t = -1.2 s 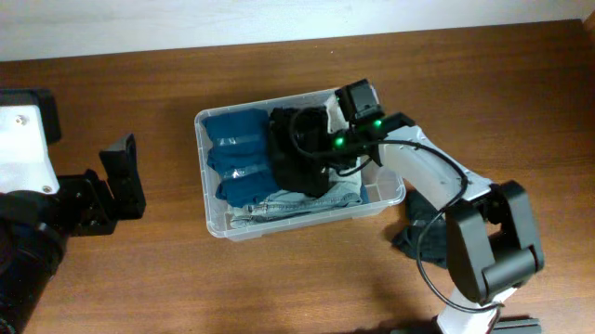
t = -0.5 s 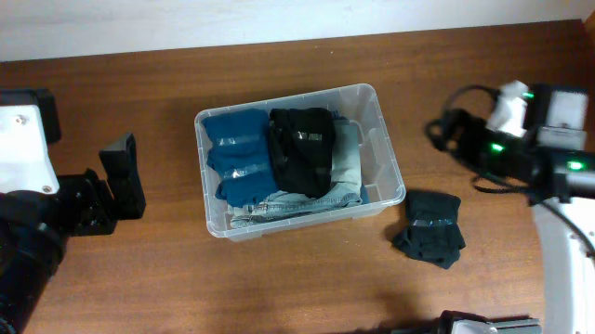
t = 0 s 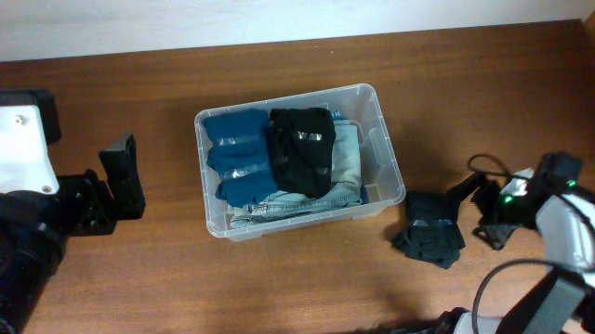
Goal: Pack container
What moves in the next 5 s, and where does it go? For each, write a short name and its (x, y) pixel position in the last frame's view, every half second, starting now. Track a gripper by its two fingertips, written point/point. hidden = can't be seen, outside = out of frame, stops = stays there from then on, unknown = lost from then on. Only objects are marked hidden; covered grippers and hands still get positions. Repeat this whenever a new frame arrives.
dark gray taped clothing bundle: (430, 228) (421, 200) (412, 169) (395, 148) (364, 146) (357, 146) stops
right gripper: (476, 233)/(454, 193) (448, 209)/(437, 178) (423, 183)/(422, 162) (397, 161)/(401, 148) (366, 149)/(368, 138) (376, 170)/(399, 163) (421, 190)/(479, 175) (427, 210)/(492, 192) (410, 229)/(468, 213) (402, 237)/(455, 222) (402, 237)/(455, 222)

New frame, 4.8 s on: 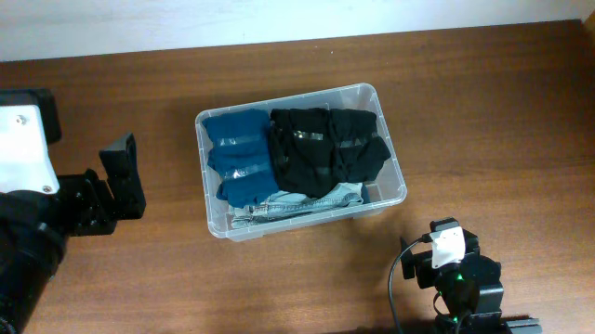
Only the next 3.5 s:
left gripper: (28, 141)/(131, 135) (30, 127)/(133, 121) (119, 135)/(193, 134) (149, 200)/(207, 198) (156, 222)/(210, 222) stops

